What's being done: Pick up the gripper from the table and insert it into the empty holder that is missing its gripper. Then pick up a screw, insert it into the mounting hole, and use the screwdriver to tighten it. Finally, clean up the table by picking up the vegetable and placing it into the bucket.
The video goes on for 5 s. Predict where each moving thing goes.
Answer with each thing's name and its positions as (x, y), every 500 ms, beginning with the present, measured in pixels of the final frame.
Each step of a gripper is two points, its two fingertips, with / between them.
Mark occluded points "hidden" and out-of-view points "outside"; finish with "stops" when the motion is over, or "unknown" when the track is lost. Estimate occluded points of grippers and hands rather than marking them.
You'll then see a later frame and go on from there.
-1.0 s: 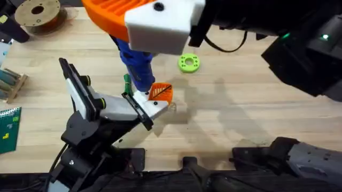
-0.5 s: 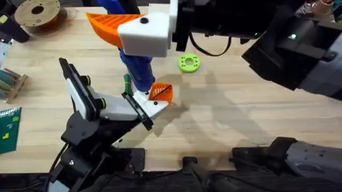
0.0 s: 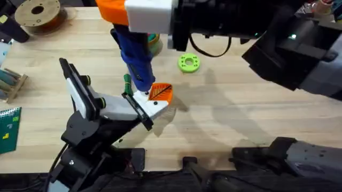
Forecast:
blue electric screwdriver: (132, 44) (134, 44) (133, 47) (141, 42) (133, 46) (124, 49) (130, 47) (171, 33) (207, 25) (227, 43) (231, 44)
right gripper: (95, 0)/(105, 0) (98, 0)/(107, 0) (98, 11)/(102, 0) (116, 0)/(122, 0) (100, 11)/(103, 0) (85, 18)/(85, 3) (68, 28)/(66, 9) outside outside (213, 52)/(216, 37) (211, 55)/(213, 33)

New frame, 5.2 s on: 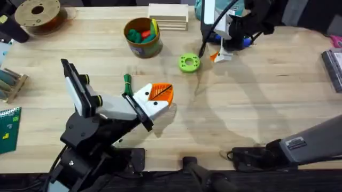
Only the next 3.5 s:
green toy asparagus bundle: (128, 86) (128, 86) (128, 86) (128, 86) (128, 86) (128, 86) (128, 69) (127, 51)
left gripper: (171, 84)/(173, 86) (169, 82)/(174, 88) (153, 76)/(172, 85) (135, 73)/(165, 82) (115, 74)/(152, 77) (110, 80)/(145, 79) (119, 67)/(139, 66) (121, 49)/(134, 48)
right gripper: (210, 57)/(211, 30) (214, 32)/(213, 27) (227, 28)/(226, 24) (243, 29)/(243, 25) (264, 37)/(264, 34) (278, 43)/(279, 39) (281, 43)/(282, 39) (281, 43)/(282, 39)

